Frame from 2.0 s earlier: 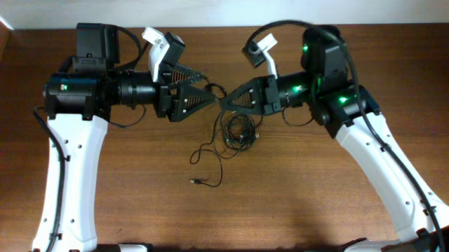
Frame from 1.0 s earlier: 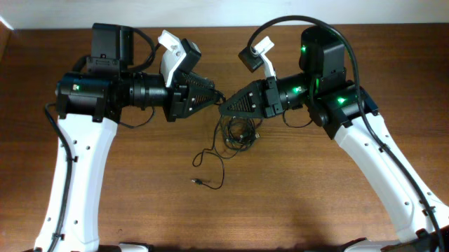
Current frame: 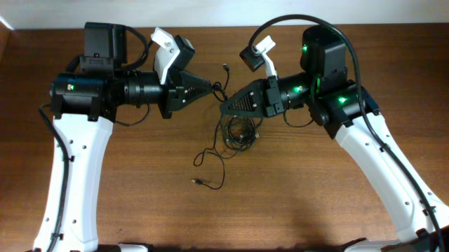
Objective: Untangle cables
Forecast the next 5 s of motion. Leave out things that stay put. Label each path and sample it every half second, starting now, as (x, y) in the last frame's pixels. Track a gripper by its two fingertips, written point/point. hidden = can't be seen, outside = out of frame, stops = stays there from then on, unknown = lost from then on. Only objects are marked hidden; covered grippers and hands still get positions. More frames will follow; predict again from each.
thin black cable: (213, 130) (214, 126) (201, 131) (201, 123) (199, 119) (199, 108) (201, 97) (221, 109) (220, 115) stops
robot's left gripper: (210, 87)/(211, 88) (192, 71)/(199, 75) (176, 80)/(185, 76) (176, 91)/(187, 82) (181, 89)/(186, 85) (182, 82)/(182, 82) (186, 67)/(186, 67) (218, 92)/(218, 92) stops
robot's right gripper: (222, 109)/(222, 109) (218, 102)/(218, 102) (201, 116)/(201, 116) (191, 107)/(191, 107) (187, 104)/(188, 104) (191, 102)/(191, 102) (200, 108)/(236, 88) (252, 77)/(269, 76) (244, 87)/(258, 88) (243, 87)/(249, 87) (241, 87)/(249, 88)

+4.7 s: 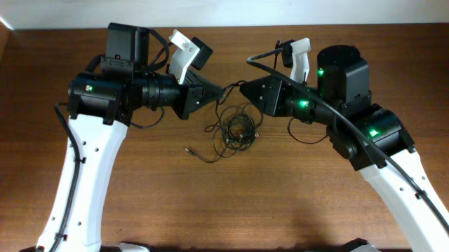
thin black cable: (220, 115) (219, 118) (216, 124) stops
robot's left gripper: (222, 92)/(222, 92) (221, 94)/(221, 94) (225, 97)/(225, 97) (224, 96)/(224, 96) (212, 88)/(212, 88) (193, 82)/(212, 88) (210, 93)/(221, 100) (218, 95)/(223, 99) stops

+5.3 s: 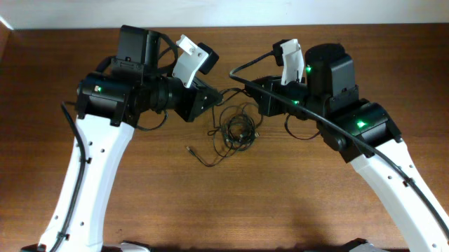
thin black cable: (217, 122) (215, 117) (210, 108) (196, 104) (206, 111) (206, 112) (203, 111) (199, 109) (195, 108) (196, 109) (198, 111)
robot's left gripper: (217, 95)/(221, 98) (219, 96)/(219, 96) (188, 74)/(188, 74) (172, 69)/(172, 69) (193, 78)/(193, 78) (193, 77)/(193, 77) (193, 77)/(193, 77) (166, 70)/(166, 70) (166, 70)/(166, 70) (180, 72)/(180, 72) (183, 75)/(183, 75)
robot's right gripper: (247, 86)/(248, 86) (247, 86)/(248, 86) (245, 86)/(245, 86) (248, 85)/(248, 85) (241, 84)/(247, 83) (238, 95)/(242, 94) (238, 96)/(239, 96) (249, 89)/(249, 89) (234, 92)/(243, 91) (222, 91)/(230, 92) (232, 81)/(238, 83)

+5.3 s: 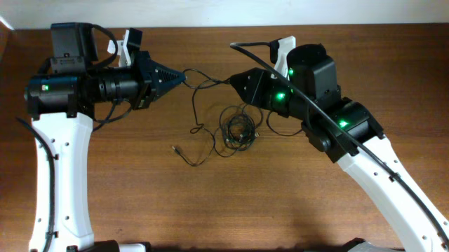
thin black cable: (199, 112) (199, 112) (202, 110) (202, 114) (202, 116) (201, 112) (204, 112) (206, 114) (206, 118) (207, 122) (207, 127)
robot's left gripper: (183, 77)/(183, 77) (184, 79)/(184, 79) (184, 79)/(184, 79) (180, 85)/(180, 85) (180, 86)/(180, 86) (185, 81)/(185, 81) (191, 81)/(191, 81) (191, 81)/(191, 81) (192, 88)/(192, 88) (192, 90)/(192, 90) (200, 93)/(200, 93)
robot's right gripper: (232, 79)/(238, 81) (231, 75)/(237, 77) (233, 73)/(233, 73) (241, 76)/(241, 76) (237, 76)/(243, 76) (222, 85)/(234, 86) (230, 83)/(235, 84) (238, 80)/(239, 80) (234, 80)/(244, 79) (238, 89)/(246, 88) (235, 97)/(241, 96)

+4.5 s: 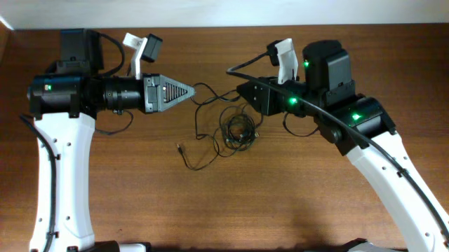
thin black cable: (207, 122) (207, 127) (207, 128) (198, 140) (180, 160) (177, 164) (177, 164) (177, 164) (177, 164) (179, 165) (182, 160)
robot's left gripper: (192, 90)/(192, 90) (200, 93)/(200, 93) (200, 93)/(200, 93) (180, 85)/(180, 85) (176, 86)/(177, 85) (134, 131)/(148, 125) (159, 147)/(171, 143) (162, 149)/(169, 147) (162, 150)/(168, 148) (165, 149)/(165, 149) (179, 139)/(179, 139)
robot's right gripper: (238, 89)/(246, 88) (235, 97)/(241, 96) (239, 102)/(239, 102) (255, 99)/(255, 99) (250, 94)/(259, 94) (238, 97)/(265, 96) stops

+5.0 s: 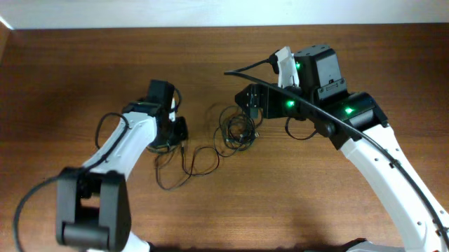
thin black cable: (182, 160) (202, 137) (206, 141) (206, 140) (208, 137) (209, 131) (207, 126) (207, 126) (207, 132) stops
robot's left gripper: (179, 139)/(179, 139) (209, 106)/(209, 106) (220, 113)/(220, 113) (220, 110)/(220, 110) (221, 102)/(221, 102) (221, 95)/(221, 95) (218, 79)/(218, 79) (211, 74)/(211, 74) (207, 84)/(207, 84) (209, 85)/(209, 85) (205, 83)/(205, 83)
robot's right gripper: (237, 98)/(266, 97) (230, 95)/(254, 93) (225, 97)/(235, 96) (229, 98)/(230, 98) (225, 101)/(225, 101) (221, 98)/(236, 97) (218, 101)/(236, 98) (221, 99)/(235, 94) (218, 91)/(227, 85) (216, 97)/(225, 92) (221, 95)/(223, 94)

